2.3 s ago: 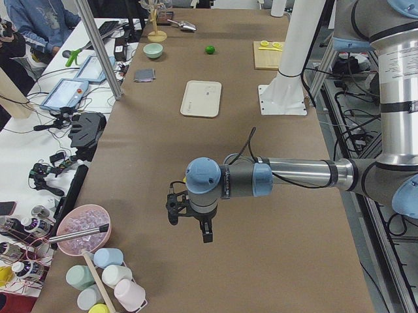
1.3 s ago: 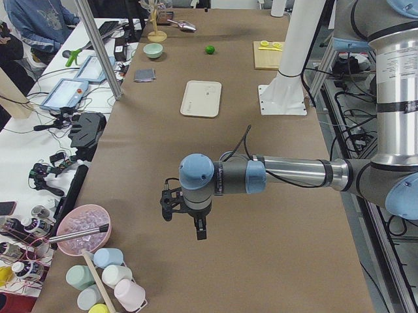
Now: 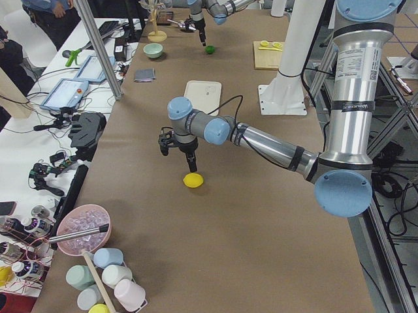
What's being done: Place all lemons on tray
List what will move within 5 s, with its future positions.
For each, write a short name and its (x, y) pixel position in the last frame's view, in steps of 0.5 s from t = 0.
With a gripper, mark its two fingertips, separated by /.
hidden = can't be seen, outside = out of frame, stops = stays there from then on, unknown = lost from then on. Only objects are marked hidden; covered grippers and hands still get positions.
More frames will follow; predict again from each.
yellow lemon: (193, 180) (193, 180) (193, 180) (193, 180) (193, 180) (193, 180) (193, 176) (193, 169) (193, 163) (189, 132) (184, 100)
green lime: (210, 50) (210, 50) (210, 50) (209, 50) (207, 50) (206, 51) (205, 55) (205, 61) (204, 67) (204, 71) (203, 75)
left gripper: (193, 171)/(193, 163) (193, 178)/(193, 169) (193, 185)/(193, 176) (193, 190)/(193, 180) (193, 189)/(193, 180) (193, 188)/(193, 181) (193, 183)/(193, 176) (193, 176)/(193, 169) (194, 169)/(194, 162) (189, 137)/(189, 132) (184, 104)/(184, 99)
right gripper: (204, 46)/(204, 42) (206, 48)/(206, 45) (208, 51)/(208, 47) (209, 53)/(209, 49) (207, 53)/(207, 50) (206, 53)/(206, 50) (205, 57)/(205, 54) (205, 64)/(205, 60) (204, 70)/(204, 66) (203, 74)/(203, 70) (202, 78)/(202, 74)

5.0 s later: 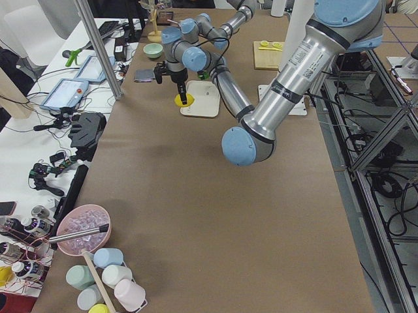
yellow lemon: (184, 100) (195, 100) (206, 101) (213, 103) (212, 106) (212, 106) hidden hidden (212, 106) stops
green lime: (203, 75) (202, 79) (201, 83) stops
left gripper: (184, 104)/(184, 99) (196, 105)/(195, 100) (207, 105)/(206, 100) (214, 106)/(213, 101) (209, 111)/(209, 104) (195, 109)/(195, 103) (179, 125)/(179, 118) (174, 147)/(175, 139) (180, 173)/(180, 164) (184, 201)/(184, 191) (189, 232)/(189, 220)
right gripper: (202, 78)/(202, 74) (199, 77)/(199, 73) (195, 77)/(195, 72) (191, 74)/(191, 69) (186, 65)/(186, 61) (184, 53)/(184, 49) (189, 42)/(189, 39) (194, 32)/(194, 28) (200, 21)/(200, 18) (203, 15)/(203, 12) (204, 12)/(204, 9)

